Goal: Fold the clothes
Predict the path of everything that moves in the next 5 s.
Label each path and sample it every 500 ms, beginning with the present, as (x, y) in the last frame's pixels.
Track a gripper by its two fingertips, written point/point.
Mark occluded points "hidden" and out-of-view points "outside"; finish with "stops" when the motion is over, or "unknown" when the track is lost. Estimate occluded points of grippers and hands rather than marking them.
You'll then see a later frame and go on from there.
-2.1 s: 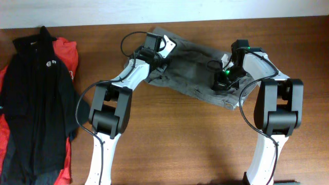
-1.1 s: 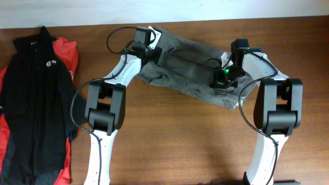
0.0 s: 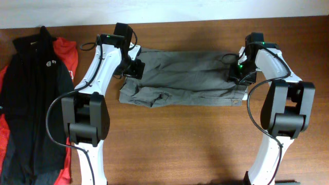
grey shorts: (184, 79) (184, 79) (184, 79) (186, 79) (187, 80) (195, 84) (184, 86) (176, 87) (177, 88) (175, 89) (171, 89)
robot's left gripper: (124, 74)/(141, 77) (131, 70)/(138, 72) (136, 76)/(136, 76) (136, 77)/(136, 77) (136, 77)/(136, 77) (145, 84)/(145, 84) (146, 83)/(146, 83) (146, 83)/(148, 83) (113, 74)/(129, 74) (111, 68)/(123, 68) (114, 68)/(119, 68)
robot's right gripper: (228, 81)/(237, 83) (249, 74)/(262, 80) (241, 88)/(254, 93) (237, 89)/(247, 94) (238, 90)/(238, 90) (255, 77)/(255, 77) (187, 77)/(188, 77) (159, 76)/(168, 74) (162, 73)/(171, 72) (176, 71)/(184, 70) (156, 78)/(156, 78)

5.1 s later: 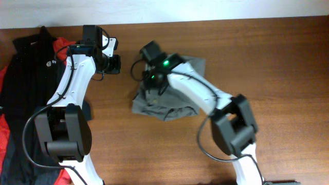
grey shorts: (170, 89) (166, 90) (166, 90) (199, 79) (241, 64) (256, 52) (255, 46) (255, 44) (255, 44) (258, 43) (262, 42)
robot's left gripper: (114, 68)/(119, 68) (114, 68)/(119, 68) (109, 67)/(124, 68) (109, 67)/(124, 68) (109, 67)/(124, 67) (109, 64)/(124, 64) (115, 63)/(130, 64) stops
robot's right gripper: (150, 84)/(150, 83) (146, 75)/(161, 74) (186, 76)/(200, 80) (191, 86)/(194, 87) (240, 67)/(240, 67) (291, 74)/(291, 74) (276, 56)/(276, 57) (284, 59)/(289, 63) (246, 40)/(246, 40) (239, 45)/(239, 45) (259, 43)/(259, 43)

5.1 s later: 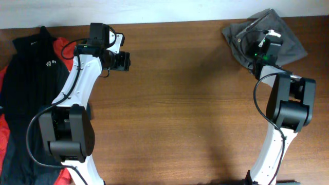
robot's right gripper: (257, 44)/(257, 44) (278, 52)/(279, 52) (265, 72)/(265, 72) (245, 64)/(245, 64) (247, 68)/(252, 73) (257, 50)/(280, 67) (260, 57)/(288, 69) (239, 101)/(270, 96) (229, 113)/(256, 108) stops

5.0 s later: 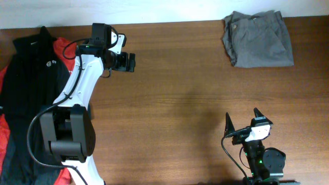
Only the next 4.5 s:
robot's left gripper: (112, 62)/(135, 64) (114, 37)/(138, 43) (106, 71)/(133, 80) (91, 106)/(120, 112) (91, 112)/(119, 118) (93, 115)/(121, 121) stops

